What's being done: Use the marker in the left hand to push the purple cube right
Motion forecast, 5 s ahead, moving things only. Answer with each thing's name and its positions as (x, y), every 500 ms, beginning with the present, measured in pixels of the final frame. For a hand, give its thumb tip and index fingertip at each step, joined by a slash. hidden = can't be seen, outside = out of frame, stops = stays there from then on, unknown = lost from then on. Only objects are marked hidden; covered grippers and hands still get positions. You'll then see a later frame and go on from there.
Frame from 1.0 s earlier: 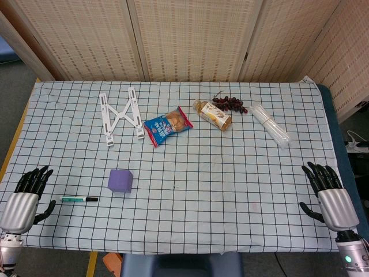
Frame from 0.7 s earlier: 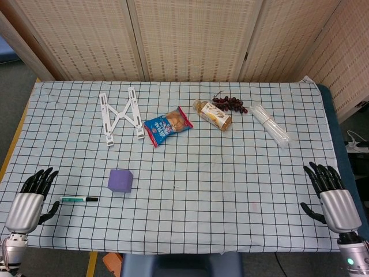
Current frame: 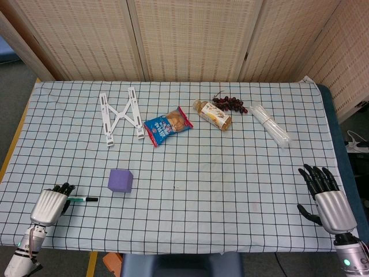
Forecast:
green marker with black cap: (79, 199) (79, 199) (79, 200) (75, 193) (74, 182) (85, 178) (97, 180) (113, 181) (128, 179) (138, 174) (146, 170)
purple cube: (121, 181) (121, 181) (121, 181) (121, 181) (121, 181) (121, 181) (126, 181) (141, 181) (156, 179) (166, 175) (175, 171)
left robot hand: (69, 201)/(74, 186) (78, 204)/(84, 191) (75, 203)/(80, 191) (71, 197)/(75, 185) (70, 185)/(74, 174) (82, 181)/(86, 170) (94, 183)/(99, 173) (110, 183)/(116, 174) (125, 181)/(131, 172) (135, 177)/(141, 167) (144, 172)/(150, 163)

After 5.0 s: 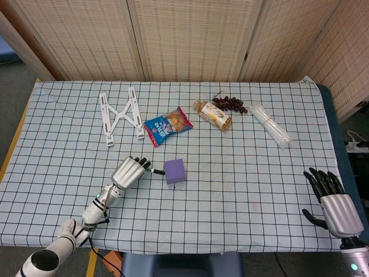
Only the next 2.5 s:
green marker with black cap: (146, 170) (157, 168) (164, 169) (171, 168) (179, 165) (153, 165)
purple cube: (175, 171) (184, 169) (191, 168) (198, 166) (205, 163) (204, 164)
left robot hand: (144, 172)/(150, 163) (155, 170)/(160, 160) (163, 171)/(168, 162) (169, 169)/(175, 160) (177, 167)/(183, 158) (150, 168)/(156, 158)
right robot hand: (303, 209)/(304, 172) (304, 208)/(306, 171) (310, 208)/(314, 170) (315, 208)/(320, 169) (315, 208)/(321, 169) (309, 210)/(312, 171)

